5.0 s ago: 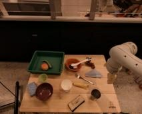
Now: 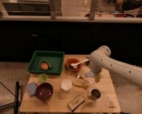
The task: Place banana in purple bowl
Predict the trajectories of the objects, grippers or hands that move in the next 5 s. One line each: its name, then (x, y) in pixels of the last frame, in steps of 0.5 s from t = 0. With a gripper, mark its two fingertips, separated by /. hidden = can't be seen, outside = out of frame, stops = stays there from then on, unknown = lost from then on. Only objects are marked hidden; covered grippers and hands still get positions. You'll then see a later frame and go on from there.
yellow banana: (81, 85) (81, 85) (81, 85) (81, 85) (81, 85) (81, 85) (81, 85) (81, 85) (81, 84) (82, 83) (82, 81)
robot's right gripper: (96, 81)/(89, 68) (94, 81)/(86, 68) (91, 82)/(83, 69) (89, 86)/(81, 73) (85, 89)/(78, 76) (82, 90)/(75, 78) (83, 91)/(76, 79) (83, 90)/(77, 79) (81, 85)/(79, 82) (80, 82)/(80, 81) (82, 79)/(82, 78)

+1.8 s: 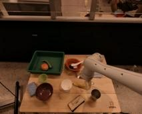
yellow banana: (81, 85) (81, 85) (81, 85) (81, 85) (81, 85) (81, 83) (82, 82) (82, 80) (83, 79) (82, 79) (80, 80)
robot's right gripper: (87, 89)/(79, 75) (83, 90)/(76, 77) (82, 91)/(75, 78) (83, 91)/(77, 78) (82, 87)/(79, 81) (80, 83)/(80, 82) (81, 80)/(81, 79) (84, 77)/(83, 76) (84, 80)/(81, 73) (85, 83)/(80, 71) (85, 82)/(80, 70)

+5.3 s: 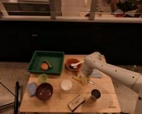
yellow banana: (79, 80) (79, 80) (79, 80) (80, 81) (81, 80) (78, 78) (73, 76) (72, 77) (70, 78) (68, 79) (66, 80)
robot's right gripper: (85, 83)/(80, 71) (85, 85)/(81, 72) (83, 85)/(79, 73) (82, 82)/(80, 77) (82, 79)/(82, 78) (81, 75)/(81, 75) (74, 76)/(73, 75) (71, 77)/(70, 76) (69, 79)/(68, 77) (66, 79)/(65, 78) (65, 80)/(64, 79)

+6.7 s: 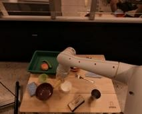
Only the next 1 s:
yellow banana: (59, 83) (55, 85) (51, 87)
robot's right gripper: (61, 81)/(59, 80) (58, 81)/(56, 80) (52, 85)/(50, 84)

